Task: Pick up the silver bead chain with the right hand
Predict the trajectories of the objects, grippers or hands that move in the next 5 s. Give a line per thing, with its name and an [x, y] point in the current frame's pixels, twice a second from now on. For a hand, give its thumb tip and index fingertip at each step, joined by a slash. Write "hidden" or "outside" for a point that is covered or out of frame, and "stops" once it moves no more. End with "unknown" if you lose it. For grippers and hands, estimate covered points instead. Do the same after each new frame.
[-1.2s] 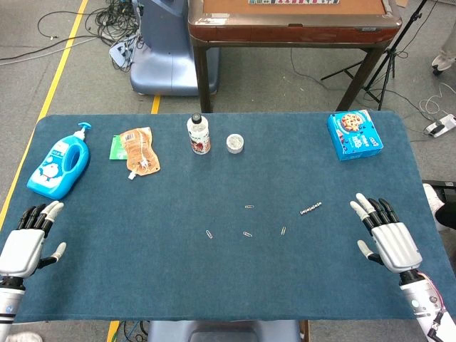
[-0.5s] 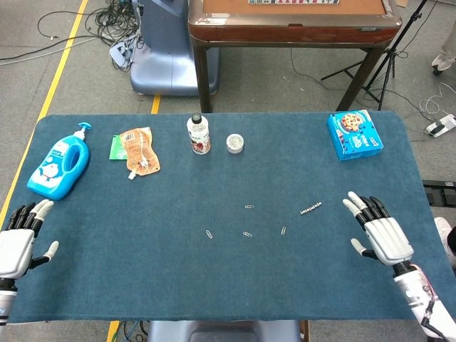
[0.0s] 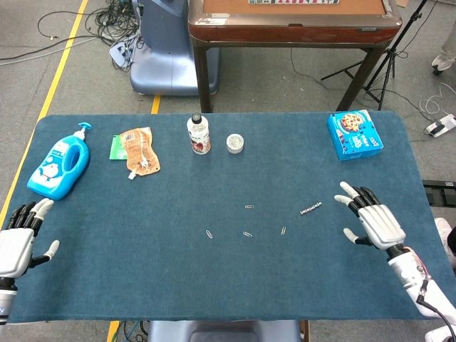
right robot hand: [345, 229]/[336, 197] [347, 219]/[342, 206] [349, 218]/[344, 205] [347, 218]/[342, 206] [336, 215]/[331, 203] [330, 212]/[325, 201] [326, 211]/[321, 200] [321, 209]/[316, 198] [318, 207]/[316, 202] [316, 207]/[315, 202] [314, 204]/[313, 199]

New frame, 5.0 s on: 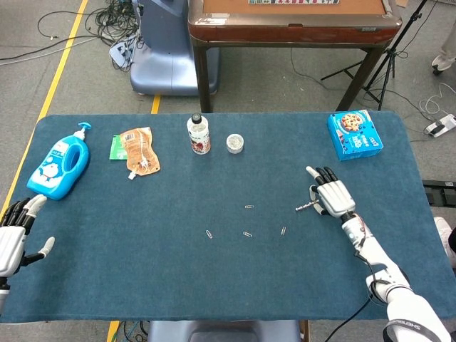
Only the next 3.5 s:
silver bead chain: [307, 205] [305, 204] [304, 214] [302, 222] [298, 224] [301, 219] [306, 223] [306, 224]
metal paper clip: [284, 231] [284, 231] [284, 231] [284, 231] [284, 230] [289, 225] [294, 227] [295, 228]
left robot hand: [53, 238]/[46, 197] [56, 239]/[50, 199] [57, 240]/[51, 199] [55, 240]/[49, 199] [53, 240]/[46, 199] [53, 240]/[47, 199] [55, 240]/[49, 199] [60, 241]/[54, 200]
right robot hand: [314, 204]/[313, 199] [313, 203]/[311, 198] [312, 213]/[310, 207] [310, 221]/[308, 216] [306, 222]/[304, 217] [309, 218]/[307, 213] [317, 225]/[305, 193] [343, 235]/[331, 193]

